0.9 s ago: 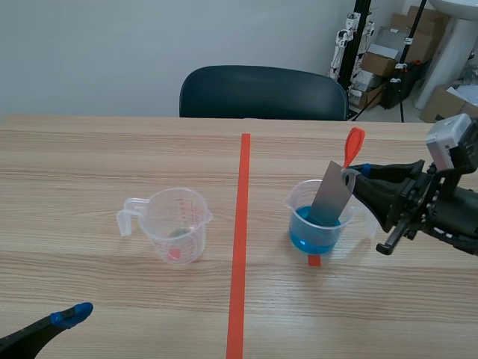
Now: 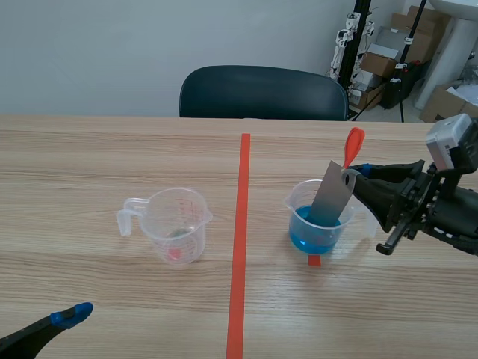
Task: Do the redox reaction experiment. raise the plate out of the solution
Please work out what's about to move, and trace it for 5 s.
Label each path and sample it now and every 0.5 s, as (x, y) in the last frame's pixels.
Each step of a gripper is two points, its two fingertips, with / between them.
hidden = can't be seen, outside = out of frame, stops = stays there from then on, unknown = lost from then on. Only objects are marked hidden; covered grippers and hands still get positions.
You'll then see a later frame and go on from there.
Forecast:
metal plate with orange clip: (330, 197) (338, 193) (339, 175) (332, 168) (341, 145) (357, 118) (365, 106) (357, 102) (354, 98) (354, 95) (354, 94)
robot's left gripper: (88, 318)/outside (88, 317)/outside outside outside outside (70, 191)/(70, 191) (170, 207)/(170, 207) (194, 170)/(194, 170) (239, 169)/(239, 169) (246, 162)/(246, 162) (246, 162)/(246, 162)
robot's right gripper: (353, 174)/(354, 173) (366, 166)/(367, 166) (359, 150)/(360, 149) (350, 139)/(351, 139) (361, 112)/(361, 112) (385, 82)/(386, 81) (399, 61)/(399, 61) (394, 48)/(395, 47) (383, 55)/(384, 54) (384, 47)/(385, 46) (384, 47)/(385, 46)

